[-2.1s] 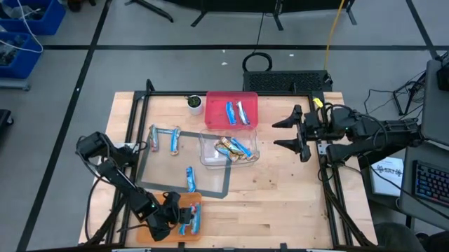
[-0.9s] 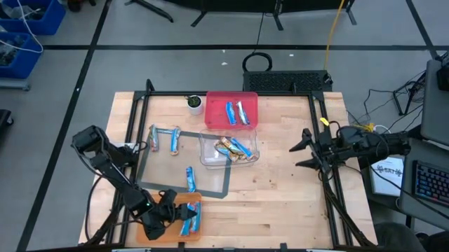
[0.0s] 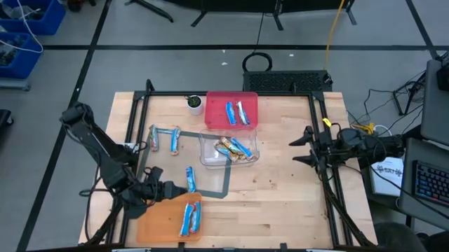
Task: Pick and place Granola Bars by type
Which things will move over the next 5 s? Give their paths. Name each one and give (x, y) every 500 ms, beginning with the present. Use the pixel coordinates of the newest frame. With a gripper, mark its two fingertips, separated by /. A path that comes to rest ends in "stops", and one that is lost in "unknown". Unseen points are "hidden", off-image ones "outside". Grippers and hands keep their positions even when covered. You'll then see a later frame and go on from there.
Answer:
blue granola bar: (191, 179) (191, 179) (191, 179) (191, 179) (191, 179) (191, 179) (191, 179) (191, 179) (190, 179) (188, 174) (188, 158)
robot's left gripper: (179, 193)/(188, 191) (178, 182)/(186, 180) (169, 156)/(183, 156) (170, 155)/(185, 153) (171, 167)/(188, 165) (181, 179)/(197, 177) (183, 182)/(199, 180) (185, 180)/(194, 179) (190, 179)/(191, 179) (189, 172)/(189, 172) (191, 159)/(191, 159)
robot's right gripper: (294, 156)/(291, 144) (289, 161)/(284, 149) (285, 161)/(282, 150) stops

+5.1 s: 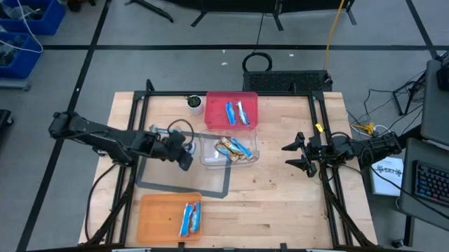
blue granola bar: (188, 154) (182, 136) (187, 116) (197, 97) (208, 92) (213, 96) (218, 104) (222, 109) stops
robot's left gripper: (191, 154)/(191, 154) (186, 134)/(186, 134) (190, 113)/(190, 113) (200, 92)/(200, 92) (210, 88)/(210, 88) (214, 97)/(214, 97) (218, 106)/(218, 106) (220, 110)/(221, 111) (221, 111)/(227, 112) (211, 103)/(219, 105) (173, 104)/(183, 108)

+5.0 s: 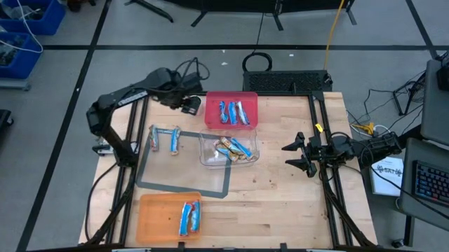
light blue and tan granola bar: (175, 141) (175, 141) (175, 141) (175, 141) (175, 141) (176, 141) (183, 133) (191, 122) (194, 114) (200, 111) (213, 124)
robot's left gripper: (173, 104)/(183, 108) (168, 128)/(178, 129) (167, 144)/(180, 144) (166, 146)/(179, 146) (171, 145)/(178, 145) (174, 146)/(175, 146) (177, 142)/(177, 142) (192, 121)/(192, 121) (191, 112)/(191, 112) (189, 111)/(189, 111) (203, 122)/(203, 122)

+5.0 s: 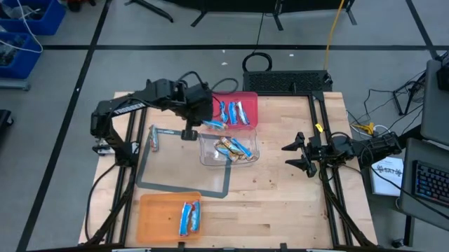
light blue and tan granola bar: (213, 124) (217, 135) (220, 143) (219, 151) (219, 154) (217, 156) stops
robot's left gripper: (203, 122)/(203, 122) (208, 131)/(208, 131) (212, 138)/(212, 138) (211, 148)/(211, 148) (214, 148)/(214, 148) (212, 145)/(211, 149) (214, 131)/(212, 142) (189, 99)/(199, 109) (158, 97)/(172, 99) (142, 121)/(157, 122) (143, 135)/(158, 134)

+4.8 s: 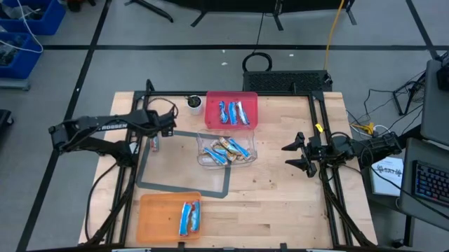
blue and silver granola bar: (154, 138) (154, 138) (154, 138) (154, 137) (154, 131) (154, 121) (154, 143) (153, 167) (160, 185) (167, 203) (174, 217)
robot's left gripper: (145, 131)/(160, 131) (146, 138)/(160, 137) (151, 138)/(157, 137) (154, 138)/(154, 138) (157, 129)/(157, 129) (157, 118)/(157, 118) (161, 141)/(161, 141) (158, 166)/(158, 166) (163, 191)/(163, 191) (171, 205)/(171, 205) (173, 214)/(173, 214)

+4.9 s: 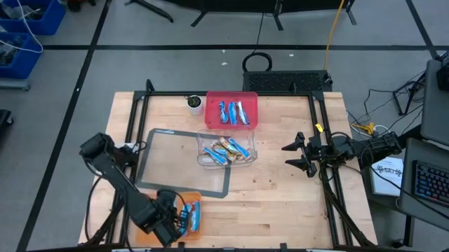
robot's left gripper: (172, 212)/(172, 212) (176, 215)/(176, 215) (177, 215)/(180, 216) (173, 214)/(183, 216) (170, 208)/(181, 212) (175, 186)/(182, 193) (174, 156)/(177, 167) (173, 148)/(173, 160) (170, 145)/(170, 157) (169, 163)/(164, 175) (166, 178)/(158, 189)

